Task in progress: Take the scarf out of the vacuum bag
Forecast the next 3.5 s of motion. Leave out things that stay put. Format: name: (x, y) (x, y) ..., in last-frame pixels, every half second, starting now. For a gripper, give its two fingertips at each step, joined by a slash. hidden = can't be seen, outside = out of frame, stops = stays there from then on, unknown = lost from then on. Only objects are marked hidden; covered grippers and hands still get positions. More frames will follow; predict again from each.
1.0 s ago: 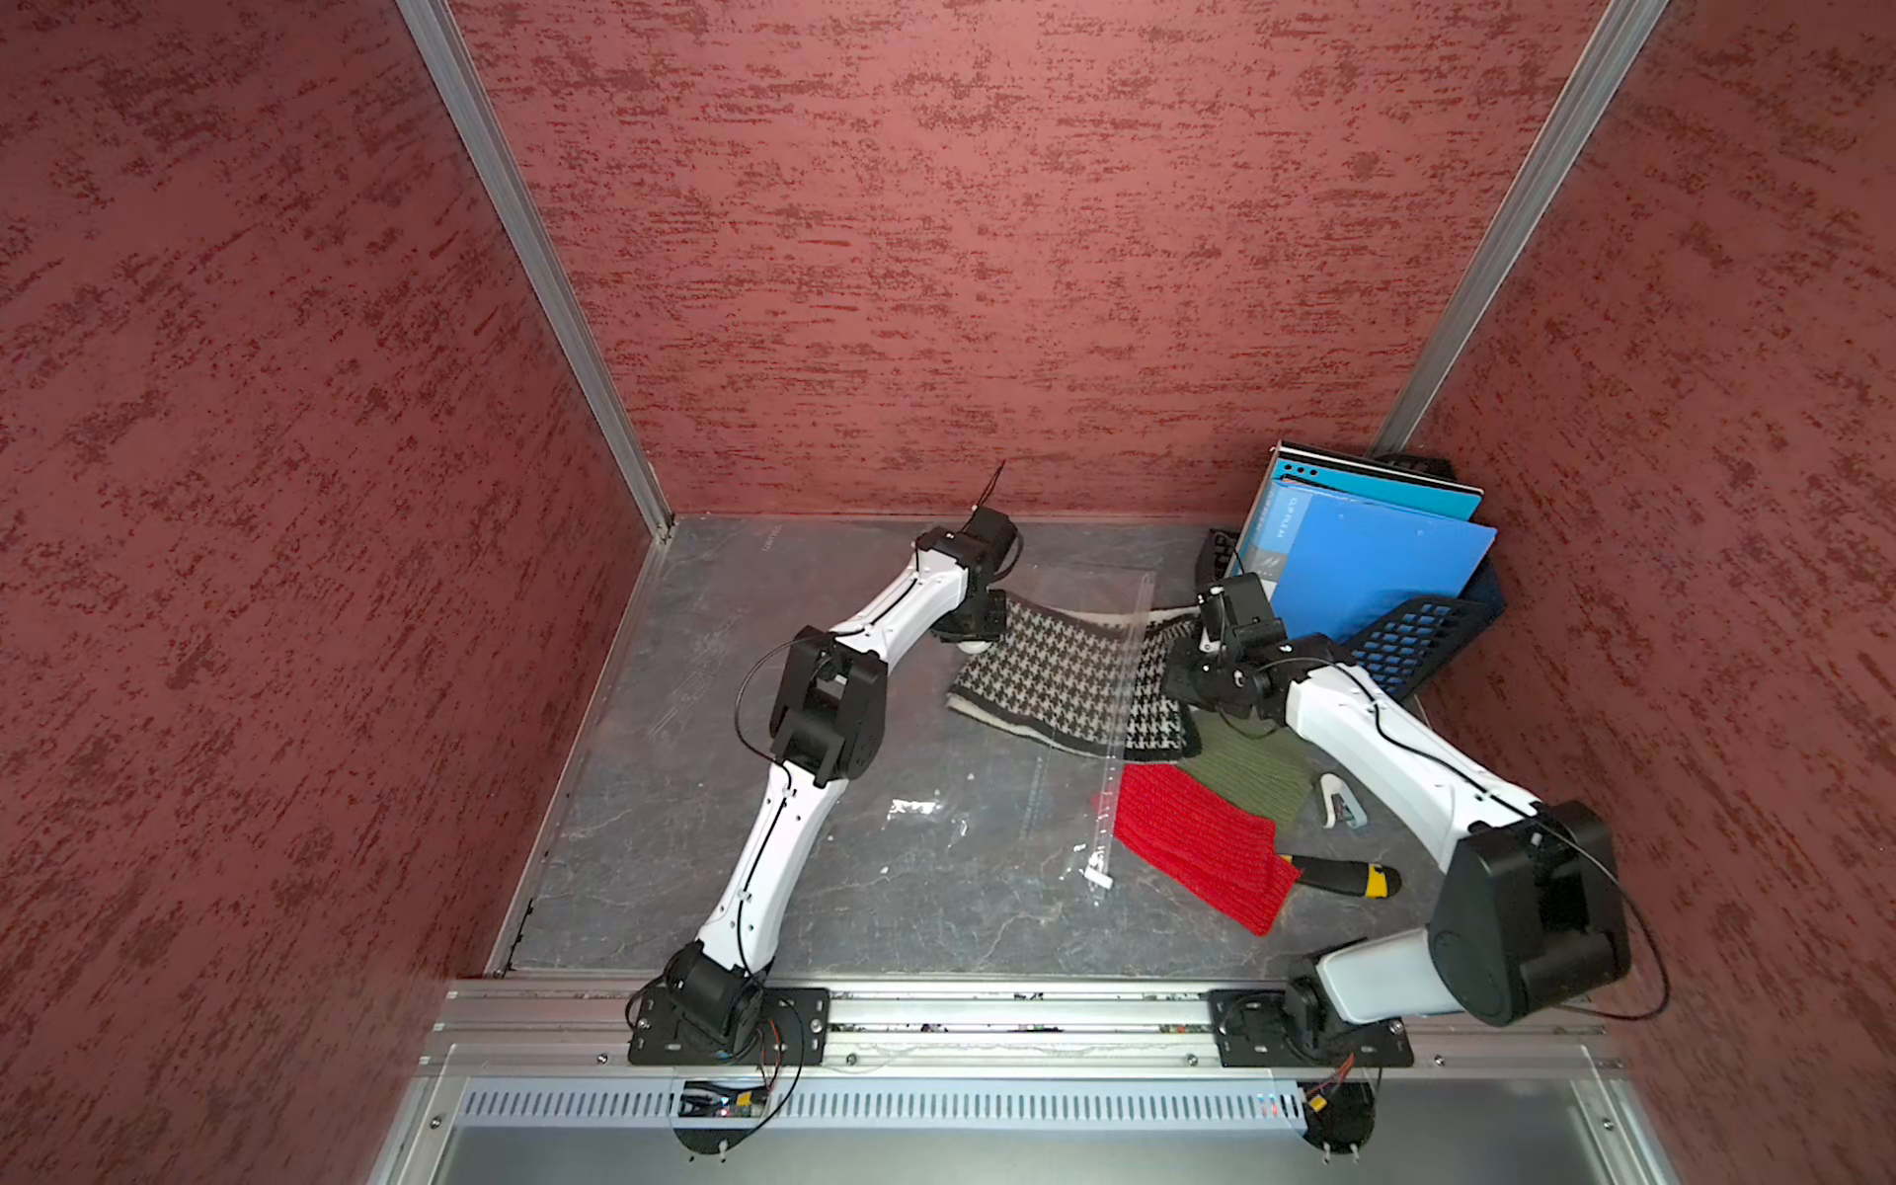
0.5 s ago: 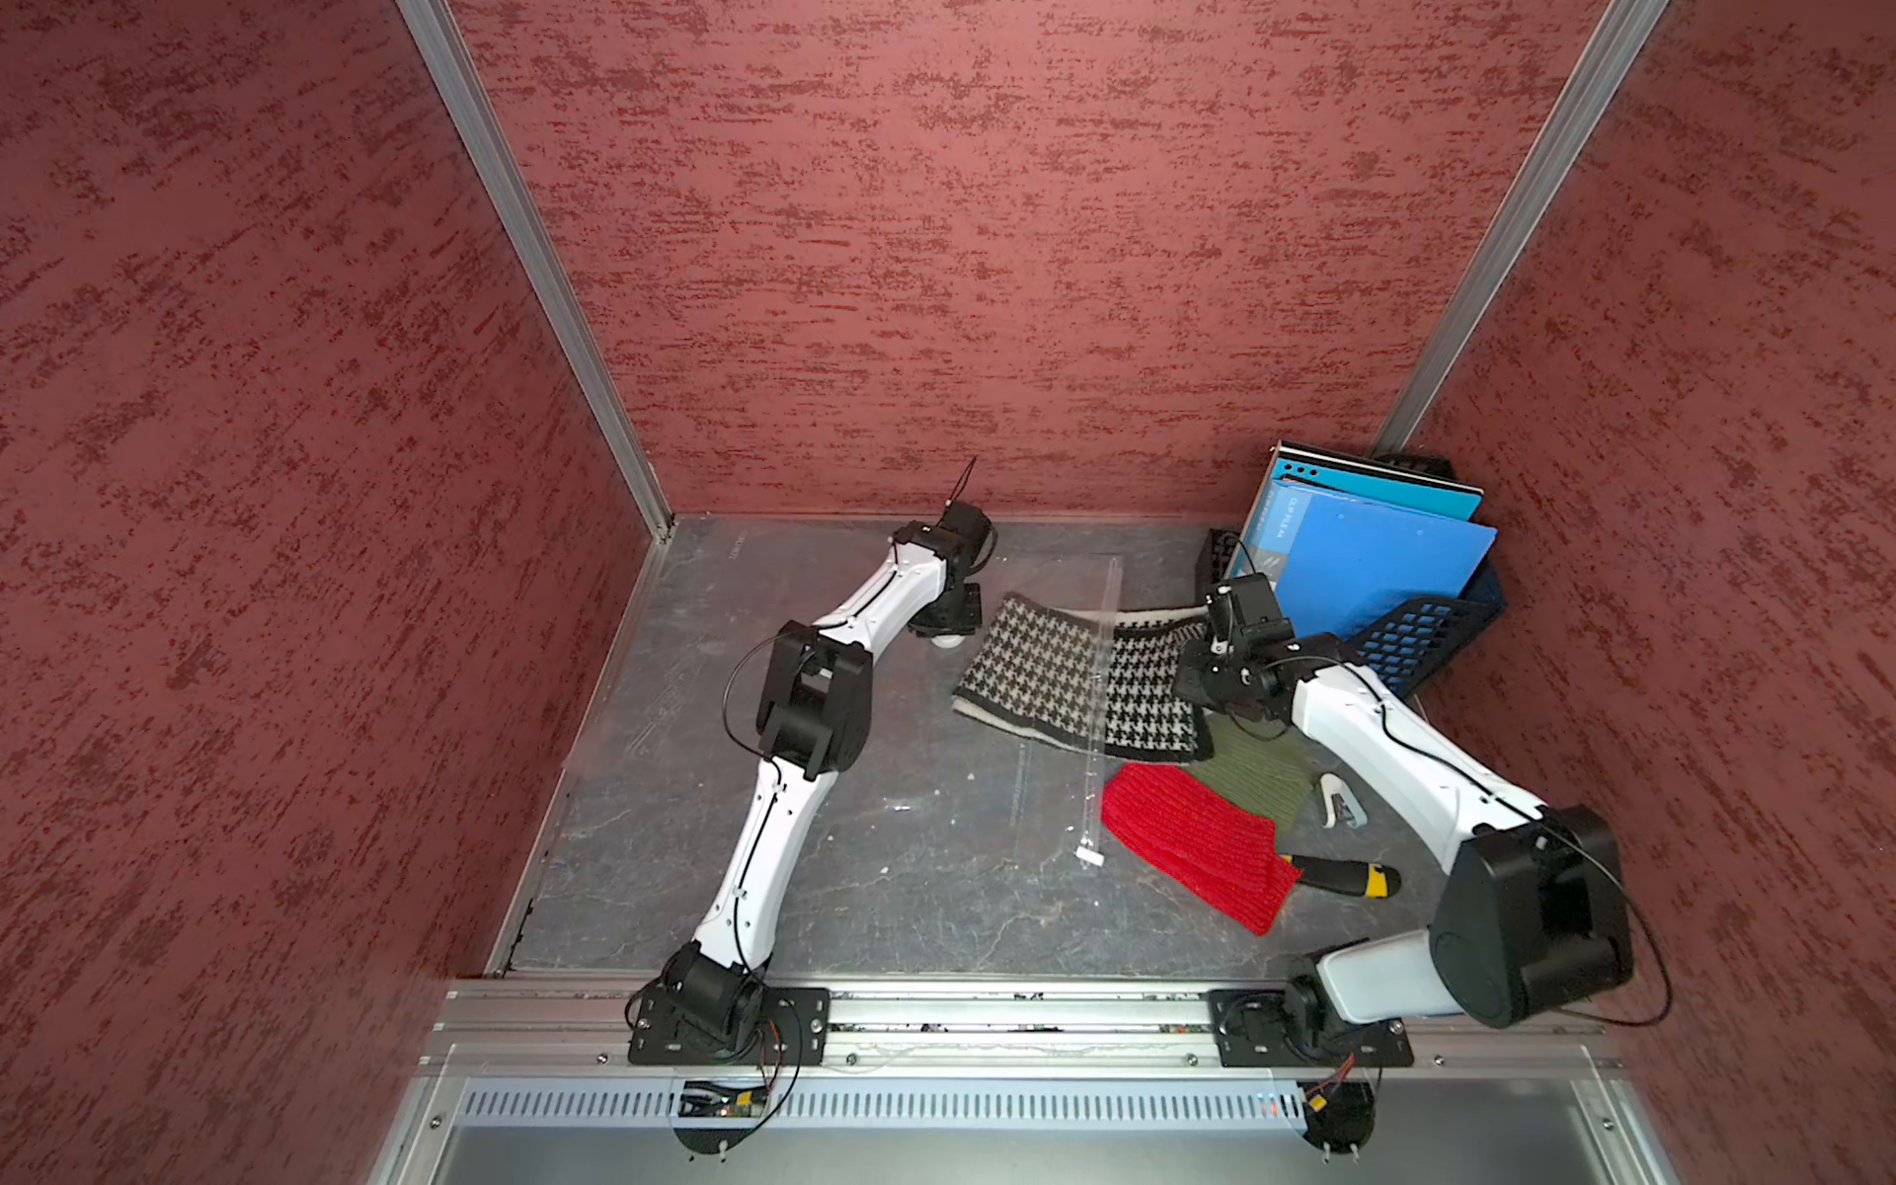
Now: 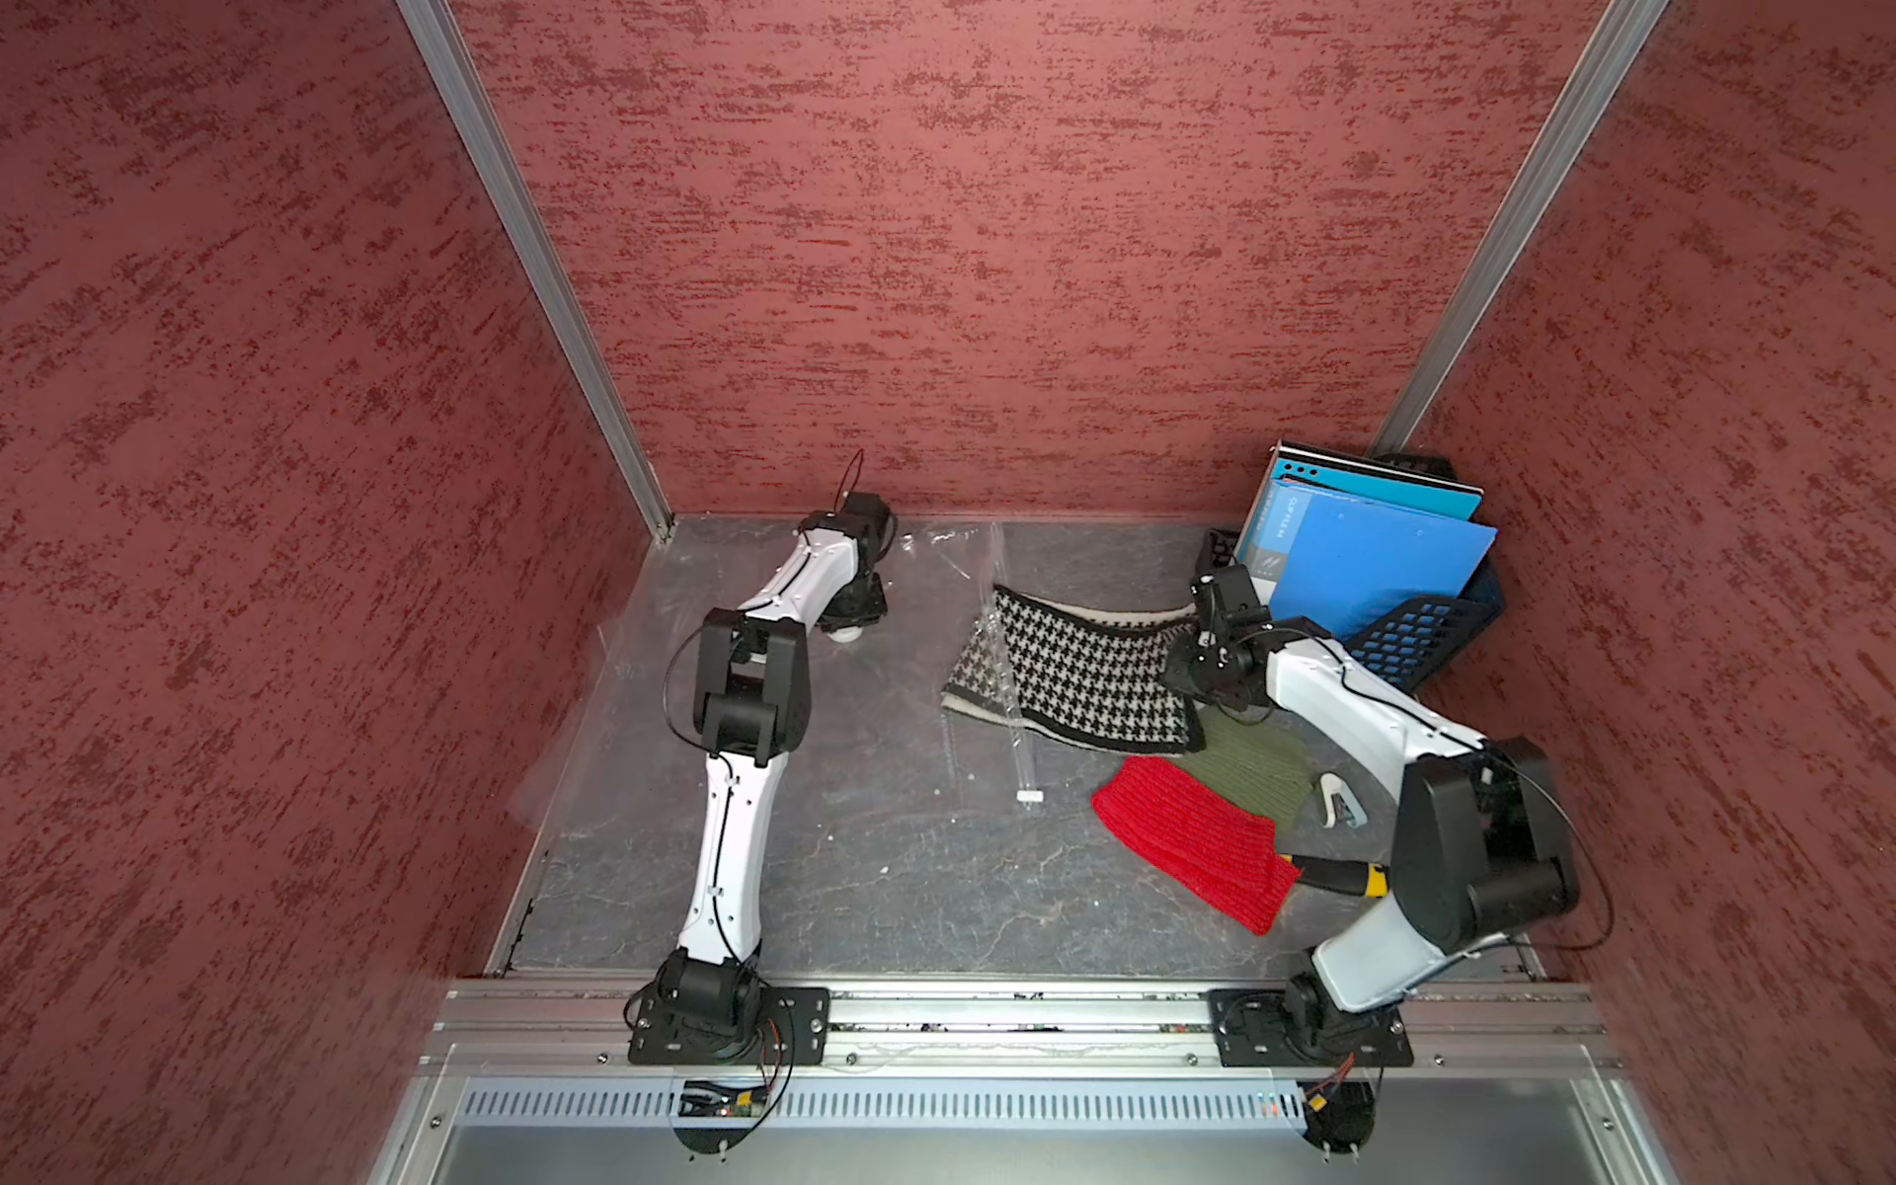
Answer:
black-and-white houndstooth scarf: (1075, 670) (1039, 639) (1028, 619) stops
clear plastic vacuum bag: (800, 670) (754, 685) (732, 699) stops
robot's left gripper: (832, 630)/(856, 627) (752, 652)/(775, 646) (723, 664)/(748, 658) (716, 665)/(779, 649) (776, 595)/(853, 585) (740, 679)/(809, 672) (755, 668)/(820, 668) (754, 659)/(820, 662)
robot's right gripper: (1185, 680)/(1186, 681) (1143, 619)/(1144, 620) (1128, 587)/(1131, 588) (1132, 576)/(1195, 596) (1207, 577)/(1286, 593) (1204, 666)/(1277, 672) stops

